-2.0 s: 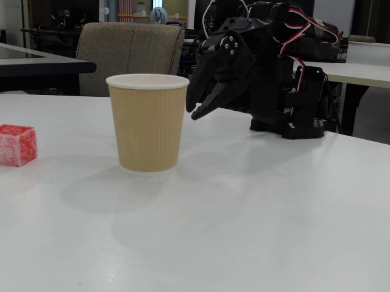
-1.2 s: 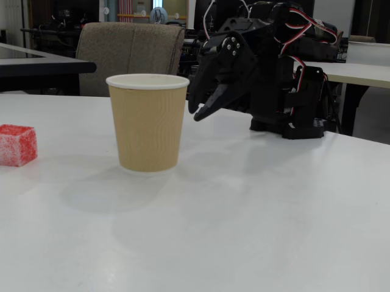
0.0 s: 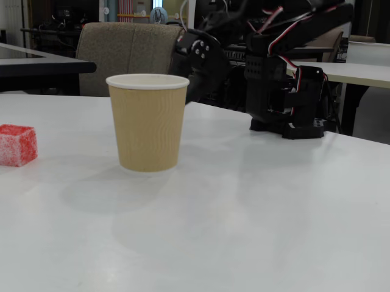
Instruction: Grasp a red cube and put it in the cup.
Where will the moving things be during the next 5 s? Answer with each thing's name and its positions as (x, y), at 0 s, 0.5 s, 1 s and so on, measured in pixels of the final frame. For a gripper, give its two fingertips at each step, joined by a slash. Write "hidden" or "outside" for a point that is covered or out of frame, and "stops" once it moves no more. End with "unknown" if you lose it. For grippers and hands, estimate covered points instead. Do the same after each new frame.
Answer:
black robot gripper: (169, 111)/(165, 103) (128, 86)/(124, 80) (96, 71)/(95, 66) (74, 57)/(75, 54) (62, 64)/(63, 62) (58, 82)/(59, 79) (50, 85)/(52, 82) (52, 90)/(52, 86) (57, 87)/(54, 82) (59, 86)/(55, 82) (60, 77)/(50, 78)

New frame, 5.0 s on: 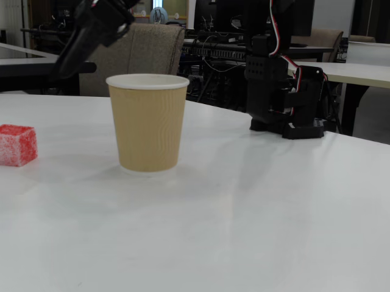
black robot gripper: (61, 77)/(51, 78) (44, 77)/(40, 80) (38, 93)/(37, 93) (33, 110)/(34, 107) (28, 122)/(31, 116) (24, 130)/(27, 124) (20, 139)/(24, 131) (10, 134)/(16, 127) (4, 134)/(12, 126) (8, 145)/(16, 133) (25, 154)/(30, 141)

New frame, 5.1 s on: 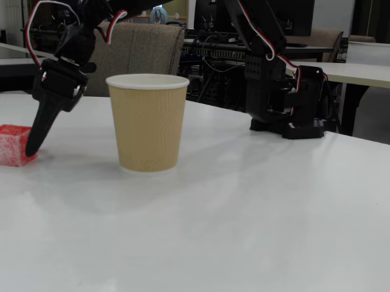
red cube: (14, 145) (14, 145) (14, 145) (14, 145) (14, 145) (12, 143) (9, 140) (9, 139) (9, 139) (5, 100) (14, 81)
black robot gripper: (29, 155)/(34, 142) (29, 156)/(34, 143) (8, 147)/(16, 135) (7, 150)/(15, 138) (12, 156)/(18, 144) (15, 158)/(20, 147) (17, 157)/(21, 147) (17, 156)/(21, 147) (17, 156)/(21, 147) (10, 117)/(14, 111) (23, 99)/(25, 94)

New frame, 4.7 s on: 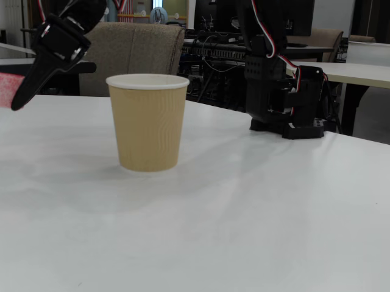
red cube: (7, 91) (20, 74) (33, 57) (53, 43) (71, 30) (91, 24) (110, 24) (128, 25) (143, 24) (158, 22) (162, 24)
black robot gripper: (14, 109)/(17, 103) (28, 92)/(30, 87) (42, 76)/(43, 72) (63, 62)/(61, 59) (81, 48)/(77, 46) (103, 43)/(97, 42) (123, 43)/(114, 42) (142, 44)/(131, 42) (158, 44)/(145, 42) (175, 42)/(160, 40) (179, 44)/(163, 41)

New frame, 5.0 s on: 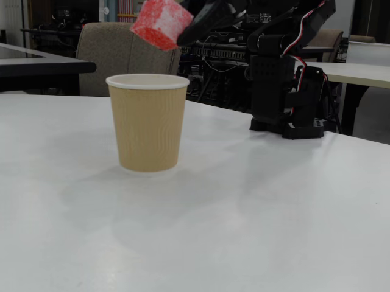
black robot gripper: (179, 44)/(163, 41) (179, 46)/(163, 43) (180, 47)/(163, 46) (185, 46)/(160, 49) (180, 44)/(154, 50) (138, 40)/(138, 37) (152, 69)/(150, 65) (165, 99)/(162, 93) (181, 118)/(177, 112) (186, 121)/(183, 115) (187, 120)/(183, 114)

